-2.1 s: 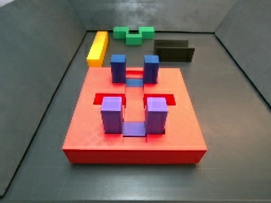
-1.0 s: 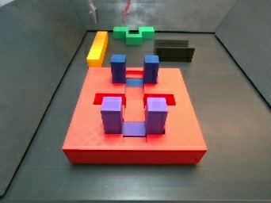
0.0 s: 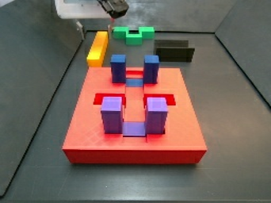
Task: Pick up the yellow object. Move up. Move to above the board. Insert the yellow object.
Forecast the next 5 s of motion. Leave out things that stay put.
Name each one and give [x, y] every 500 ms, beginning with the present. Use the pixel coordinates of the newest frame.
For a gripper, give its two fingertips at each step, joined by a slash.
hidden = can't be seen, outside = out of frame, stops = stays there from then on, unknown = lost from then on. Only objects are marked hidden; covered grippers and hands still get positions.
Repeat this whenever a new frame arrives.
yellow bar: [98, 48] [98, 48] [98, 48] [97, 49] [94, 50] [92, 51] [92, 48] [89, 32] hidden hidden hidden
gripper: [109, 38]/[85, 38] [108, 45]/[85, 46] [107, 48]/[83, 48] [102, 50]/[88, 51] [100, 51]/[90, 51] [99, 52]/[88, 52] [99, 51]/[88, 51] [97, 37]/[86, 37] outside outside outside

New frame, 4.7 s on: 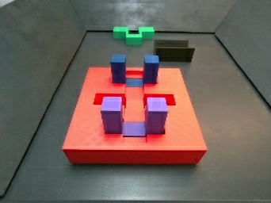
yellow bar: hidden hidden hidden hidden [165, 11] [151, 40] [139, 62] [139, 70] [141, 75] [138, 76] [133, 81]
gripper: outside outside outside outside [171, 9]/[147, 9] [159, 38]/[137, 37] [147, 59]/[126, 59] [147, 65]/[126, 65] [150, 70]/[130, 70] [147, 71]/[127, 71] [142, 75]/[122, 74]

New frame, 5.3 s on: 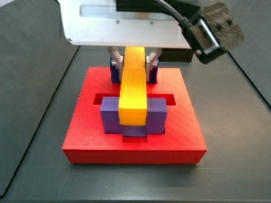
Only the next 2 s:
yellow bar: [134, 83] [137, 89] [135, 96] [135, 102] [135, 103]
gripper: [144, 78]/[124, 78] [147, 84]/[128, 83] [143, 89]/[125, 88] [145, 95]/[126, 94] [143, 96]/[125, 95]

